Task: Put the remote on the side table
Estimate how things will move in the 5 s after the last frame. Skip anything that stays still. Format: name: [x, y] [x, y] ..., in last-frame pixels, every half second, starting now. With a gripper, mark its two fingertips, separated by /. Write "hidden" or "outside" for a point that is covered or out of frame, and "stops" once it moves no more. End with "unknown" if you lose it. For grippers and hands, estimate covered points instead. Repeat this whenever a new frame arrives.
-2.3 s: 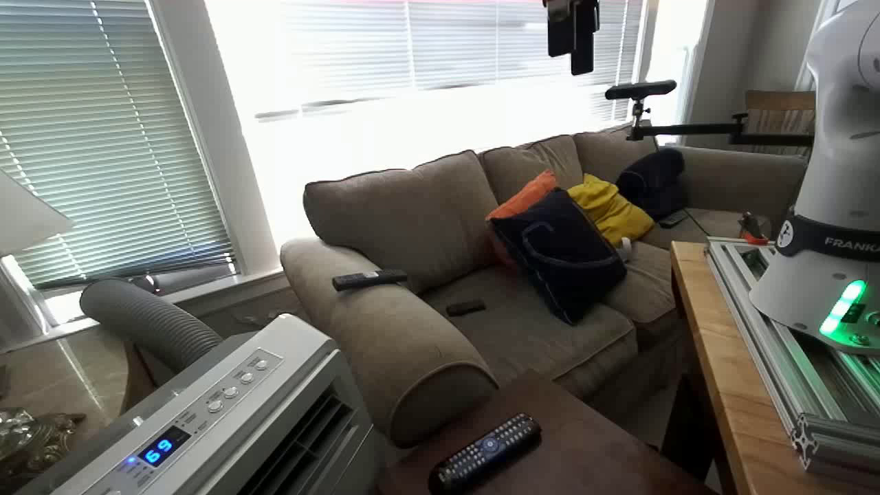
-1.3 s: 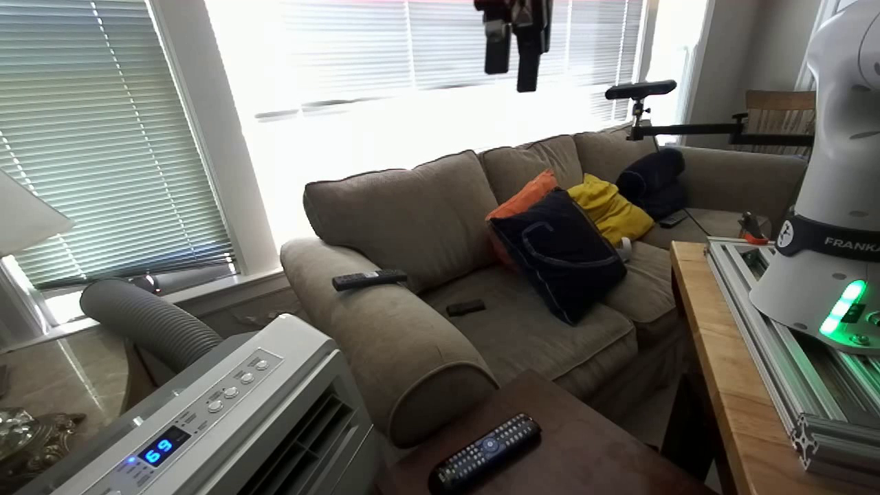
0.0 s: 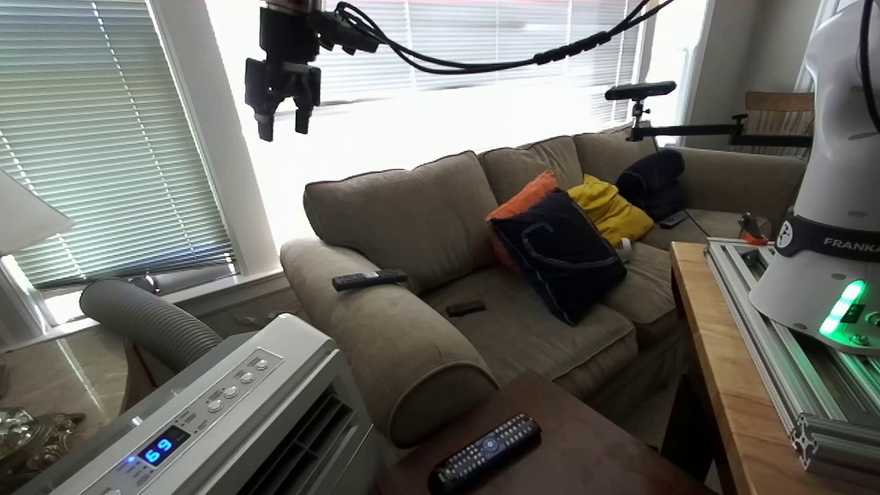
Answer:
gripper: [301, 133]/[268, 140] [320, 126]/[295, 140] [326, 128]/[302, 144] [314, 145]/[301, 164] [331, 171]/[331, 191] [354, 180]/[354, 203] [373, 186]/[370, 210] [372, 192]/[371, 215] [387, 211]/[397, 227] [402, 231]/[416, 243] [389, 244]/[399, 259]

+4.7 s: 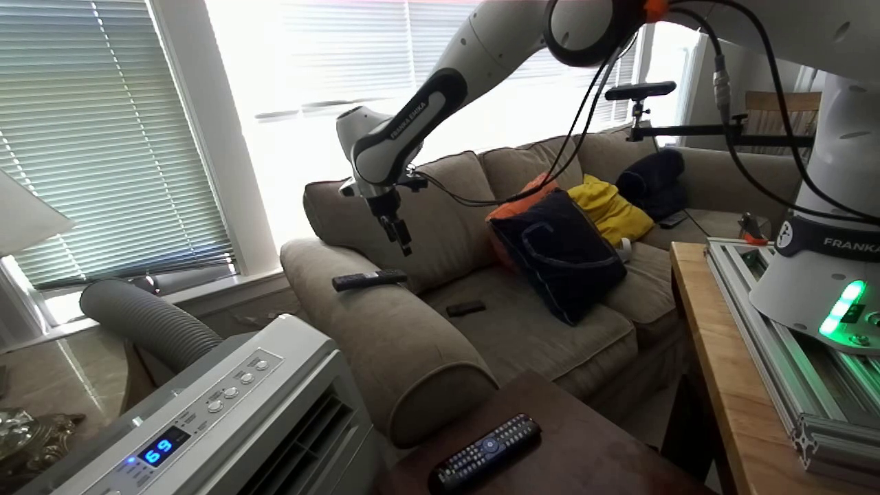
gripper: [396, 239]/[409, 252] [387, 247]/[396, 263] [380, 255]/[385, 271] [372, 253]/[377, 270] [376, 262]/[381, 279] [373, 265]/[378, 282] [372, 265]/[378, 282] [371, 262]/[376, 280] [371, 264]/[377, 282] [373, 269]/[378, 285] [374, 273]/[378, 284]

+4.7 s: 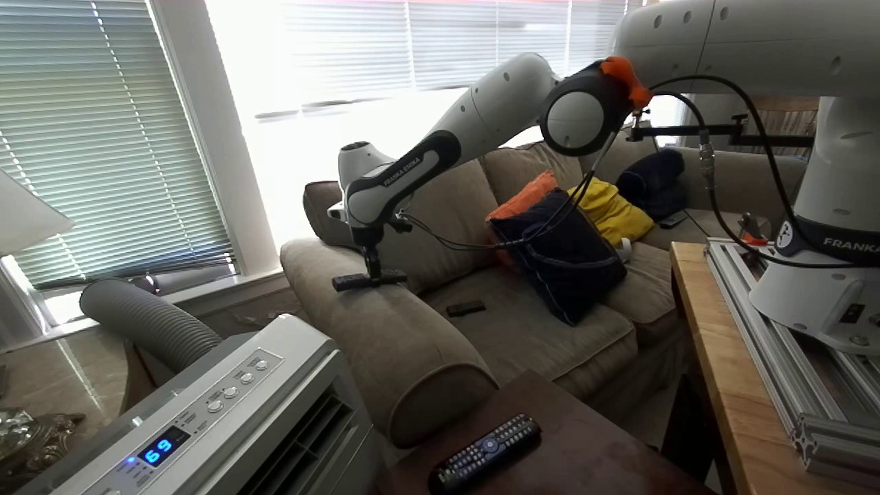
black remote with light keypad: [370, 281] [369, 278] [368, 248] [367, 217] [373, 209] [387, 203] [401, 199] [410, 198] [422, 217] [453, 239] [488, 274]
gripper: [374, 272]/[378, 285] [374, 272]/[377, 283] [373, 243]/[376, 252] [373, 212]/[374, 221] [379, 206]/[379, 214] [392, 199]/[393, 207] [410, 194]/[412, 202] [414, 195]/[416, 202] [421, 216]/[427, 223] [455, 229]/[469, 234] [483, 270]/[504, 275]

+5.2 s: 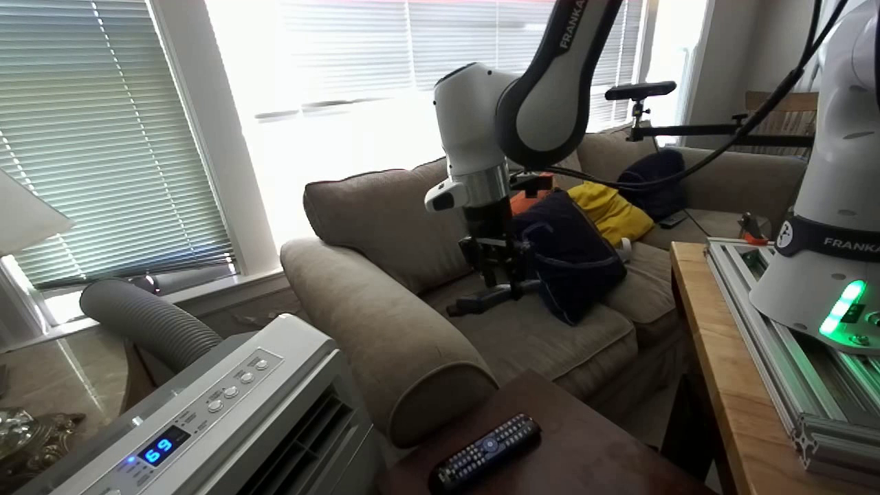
black remote with light keypad: [499, 296] [517, 320] [517, 319] [537, 351] [535, 378] [531, 404] [532, 432] [533, 456] [534, 470] [525, 482] [520, 485]
gripper: [493, 290]/[516, 296] [509, 314]/[536, 320] [511, 312]/[536, 320] [537, 341]/[564, 356] [535, 364]/[562, 380] [523, 408]/[550, 427] [535, 446]/[566, 466] [531, 431]/[558, 455] [535, 447]/[561, 476] [523, 456]/[547, 486] [509, 470]/outside

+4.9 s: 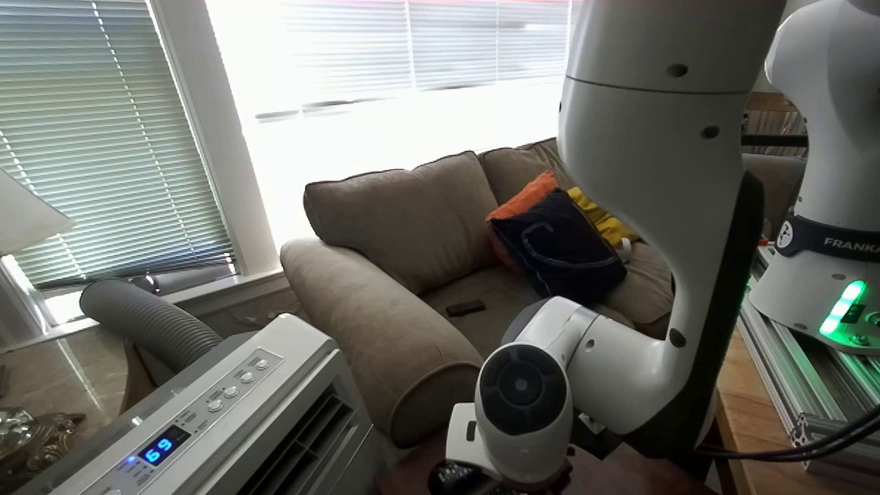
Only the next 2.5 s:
gripper: [513, 466]/outside [504, 474]/outside [495, 464]/outside [486, 450]/outside [481, 367]/[513, 411] [493, 288]/[504, 321]

